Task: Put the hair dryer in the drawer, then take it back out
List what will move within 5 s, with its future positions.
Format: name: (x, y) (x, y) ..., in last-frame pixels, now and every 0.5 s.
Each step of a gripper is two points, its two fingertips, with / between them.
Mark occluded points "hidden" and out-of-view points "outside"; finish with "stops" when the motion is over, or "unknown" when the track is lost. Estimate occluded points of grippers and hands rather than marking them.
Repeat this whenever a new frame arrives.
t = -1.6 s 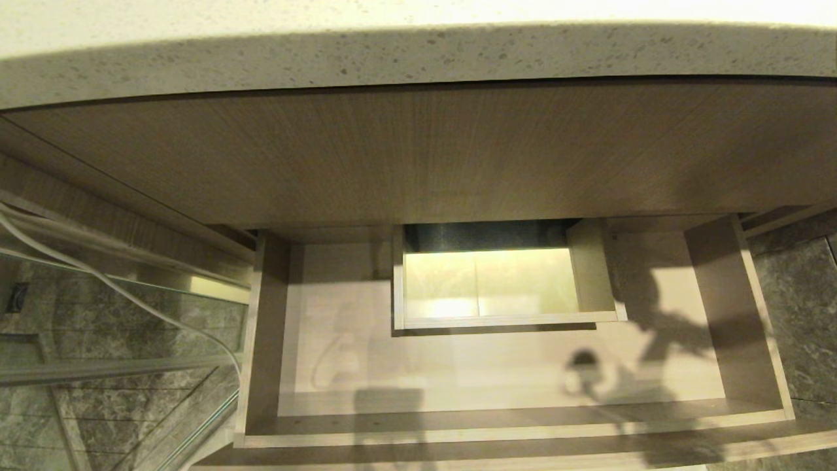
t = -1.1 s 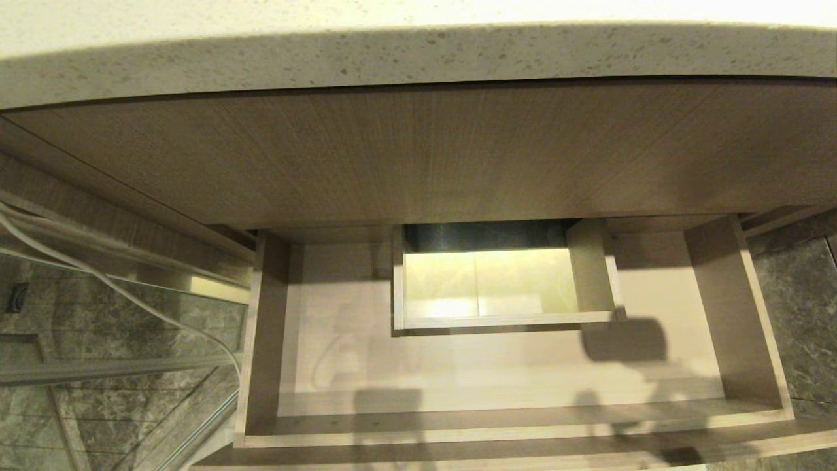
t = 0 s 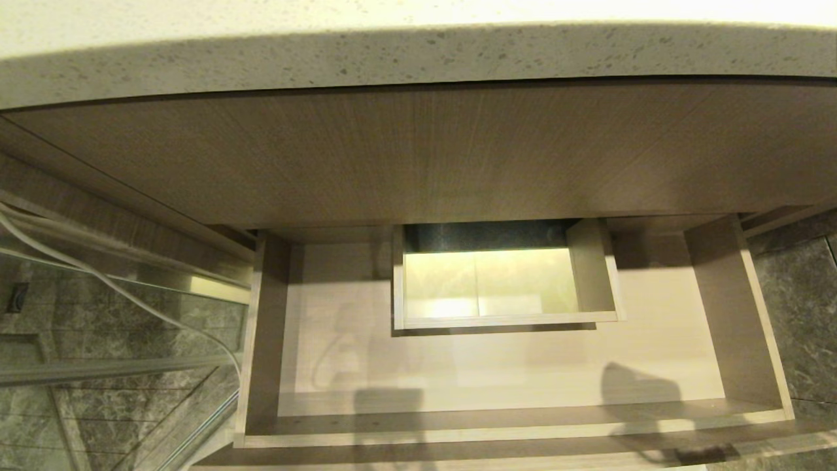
white hair dryer: hidden hidden (832, 413) (805, 378) (774, 341) (736, 307) (706, 278) (688, 266) (681, 263) (676, 261) (671, 259)
robot's right gripper: outside outside outside outside outside (820, 301)/(824, 297) (780, 274)/(784, 270) (755, 255)/(759, 251) (743, 263)/(746, 259) (731, 261)/(735, 258) (725, 255)/(729, 252)

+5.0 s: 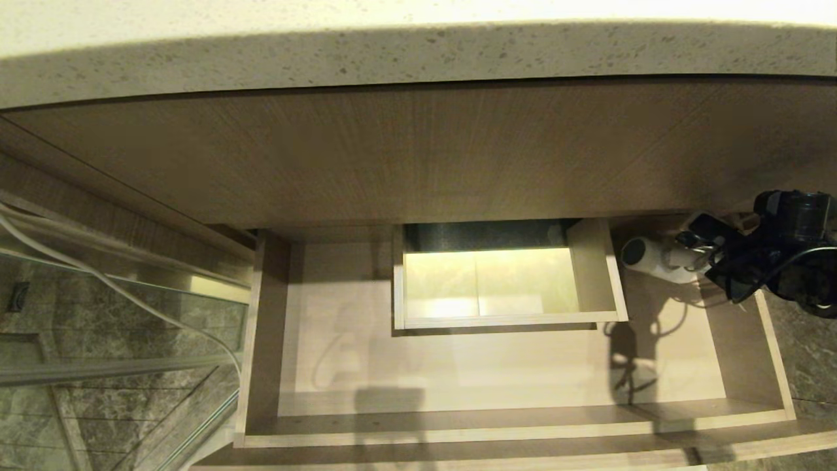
white hair dryer: (671, 259) (665, 252) (660, 252) (660, 265) (663, 298) (664, 323) stops
robot's right gripper: (725, 255)/(729, 252) (720, 246)/(724, 242) (710, 247)/(715, 242) (699, 261)/(729, 234) (706, 276)/(747, 238) (732, 281)/(782, 235) (800, 304)/(829, 279) outside outside outside outside

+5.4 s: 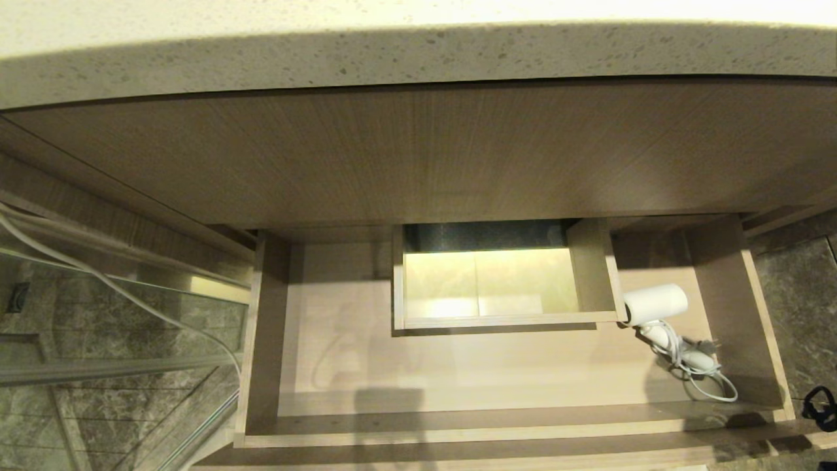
white hair dryer: (664, 324) (664, 324) (664, 324) (661, 311) (658, 296) (653, 277) (644, 245) (637, 219) (633, 209) stops
wooden drawer: (507, 332) (507, 332) (507, 332) (507, 320) (505, 304) (503, 282) (500, 249) (497, 222) (496, 211) stops
robot's right gripper: outside outside outside (826, 451)/(828, 451) (817, 416)/(819, 415) (808, 389)/(809, 389) (808, 348)/(809, 348) (815, 332)/(817, 331) (812, 317)/(813, 316) (791, 299)/(793, 298) (761, 271)/(762, 270)

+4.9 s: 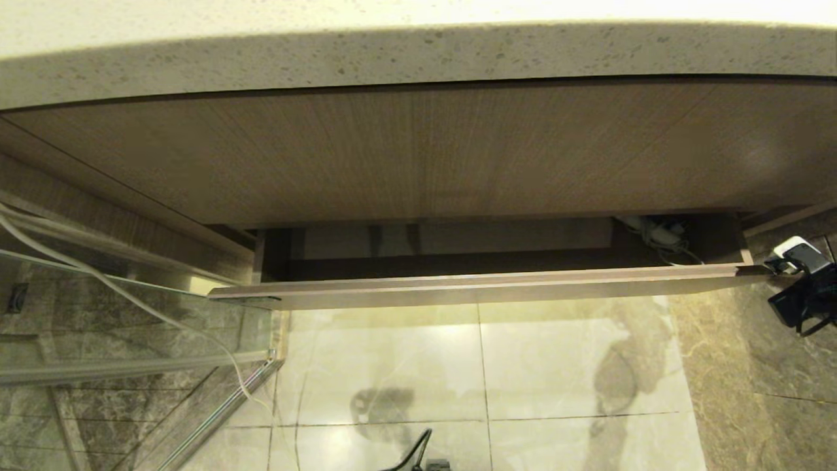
wooden drawer: (496, 215) (494, 192) (493, 183) stops
robot's right gripper: (765, 279)/(766, 278) (758, 250)/(760, 250) (765, 239)/(766, 238) (771, 240)/(773, 239) (793, 294)/(795, 293) (822, 320)/(824, 319) (738, 270)/(739, 267) (697, 302)/(703, 249) (619, 317)/(627, 242) (591, 299)/(597, 225) (584, 295)/(586, 225)

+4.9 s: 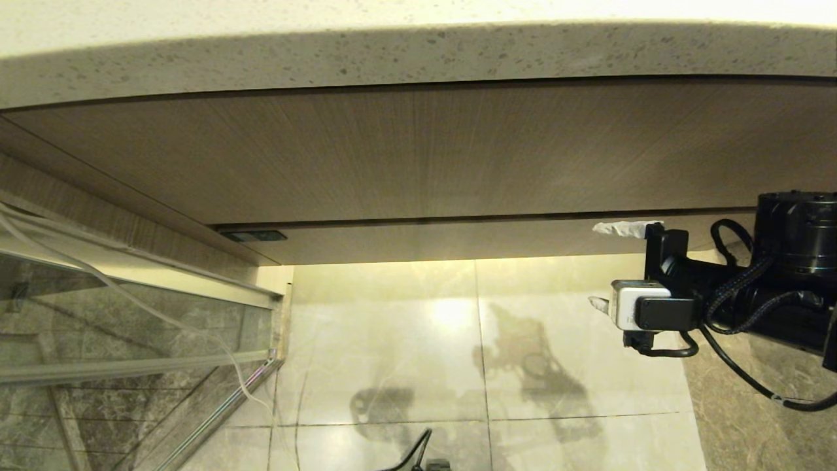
robot's right gripper: (588, 299)/(589, 228) (585, 290)/(588, 224) (583, 290)/(584, 227) (581, 281)/(584, 221) (581, 275)/(586, 217) (582, 271)/(588, 214) (583, 269)/(591, 212) (582, 267)/(591, 209) (584, 266)/(593, 209) (581, 266)/(592, 209) (577, 270)/(588, 215)

